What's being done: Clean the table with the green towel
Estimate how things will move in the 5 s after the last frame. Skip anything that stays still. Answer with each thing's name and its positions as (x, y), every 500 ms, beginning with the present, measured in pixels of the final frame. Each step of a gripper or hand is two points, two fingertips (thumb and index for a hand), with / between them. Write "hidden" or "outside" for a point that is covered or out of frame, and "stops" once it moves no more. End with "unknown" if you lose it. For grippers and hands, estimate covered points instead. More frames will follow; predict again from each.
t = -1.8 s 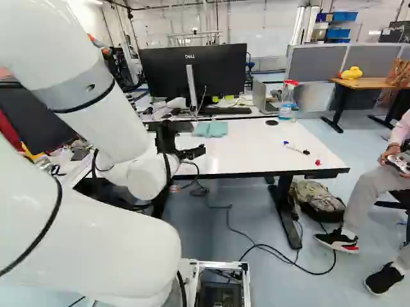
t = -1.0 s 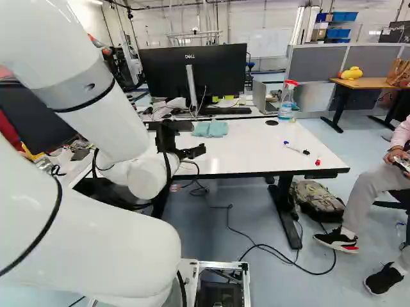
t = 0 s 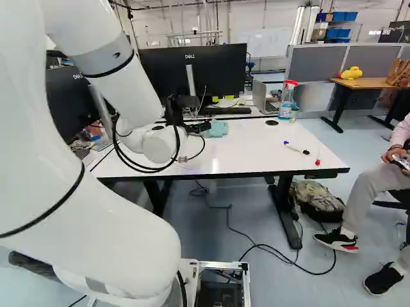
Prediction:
green towel: (210, 129) (210, 129) (210, 129) (210, 129) (210, 129) (210, 129) (210, 129) (210, 129) (209, 128) (216, 125) (223, 123)
robot's right gripper: (182, 123)/(209, 123) (185, 119)/(211, 119) (190, 115)/(214, 115) (195, 112)/(218, 112) (199, 117)/(221, 117) (202, 123)/(223, 124) (202, 129)/(222, 130) (204, 130)/(221, 131) (211, 131)/(215, 131) (214, 127)/(218, 128) (222, 122)/(226, 122)

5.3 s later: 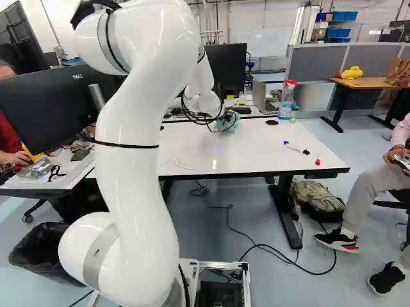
green towel: (227, 122) (235, 122) (242, 122) (244, 124) (243, 127) (243, 127) (243, 127) (245, 130) (250, 128) (251, 125) (246, 123)
robot's right gripper: (227, 121)/(231, 121) (236, 121)/(240, 121) (244, 121)/(248, 122) (245, 123)/(249, 123) (244, 127)/(248, 128) (244, 128)/(248, 128) (244, 129)/(248, 130) (246, 131)/(250, 132) (252, 129)/(256, 130) (252, 126)/(256, 126) (248, 123)/(252, 123)

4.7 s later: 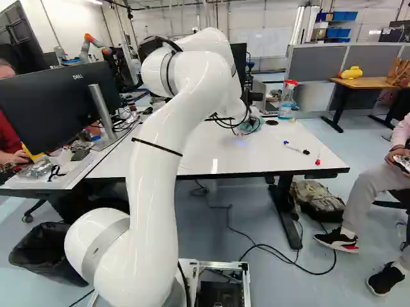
green towel: (250, 124) (243, 122) (241, 125) (239, 128) (244, 130) (248, 128) (249, 125) (244, 123) (238, 124) (233, 126) (233, 129)
robot's right gripper: (251, 124)/(255, 125) (245, 122)/(249, 123) (242, 125)/(246, 126) (241, 129)/(244, 129) (244, 131)/(248, 131) (250, 128)/(254, 129) (250, 125)/(254, 125) (246, 122)/(250, 123) (239, 124)/(242, 124) (234, 126)/(238, 126) (234, 130)/(238, 130)

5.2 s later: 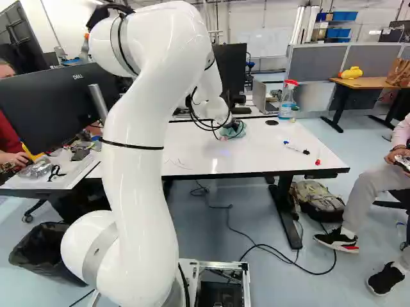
green towel: (233, 130) (234, 127) (236, 130) (237, 133) (238, 132) (237, 125) (237, 119) (235, 117) (233, 116) (232, 117) (232, 121)
robot's right gripper: (234, 130)/(238, 131) (234, 126)/(238, 127) (236, 129)/(240, 130) (237, 132)/(241, 133) (237, 132)/(241, 133) (237, 123)/(241, 123) (237, 117)/(241, 118) (235, 114)/(239, 115) (233, 112)/(237, 112) (233, 117)/(237, 117) (234, 122)/(237, 122)

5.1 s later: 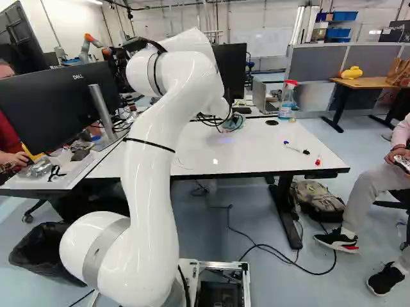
green towel: (233, 122) (233, 122) (234, 125) (239, 125) (243, 122) (240, 121) (237, 123) (239, 126) (243, 125) stops
robot's right gripper: (234, 122)/(237, 122) (234, 123)/(237, 124) (235, 125)/(239, 126) (242, 126)/(246, 126) (245, 123)/(249, 123) (241, 122)/(244, 122) (238, 124)/(241, 125) (240, 127)/(244, 128) (245, 125)/(249, 126) (245, 123)/(249, 124) (243, 121)/(247, 121)

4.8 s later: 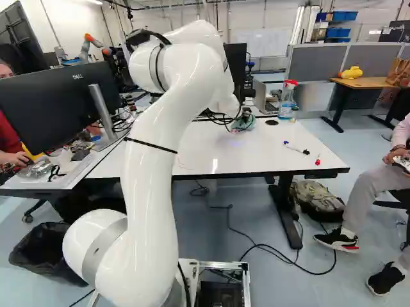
green towel: (243, 122) (240, 123) (238, 126) (237, 130) (237, 132) (234, 131) (225, 130) (216, 132) (206, 134) (197, 135) (188, 141)
hand of person in red: (28, 157)/(26, 165) (28, 157)/(26, 165) (24, 145)/(24, 150) (22, 141)/(23, 145) (22, 141)/(24, 146) (22, 141)/(24, 146) outside outside outside outside outside
robot's right gripper: (244, 122)/(248, 122) (241, 122)/(245, 122) (237, 125)/(241, 126) (237, 129)/(241, 130) (237, 132)/(241, 133) (234, 130)/(239, 131) (225, 128)/(230, 128) (216, 130)/(220, 130) (206, 132)/(211, 133) (196, 134)/(201, 134) (187, 141)/(192, 141)

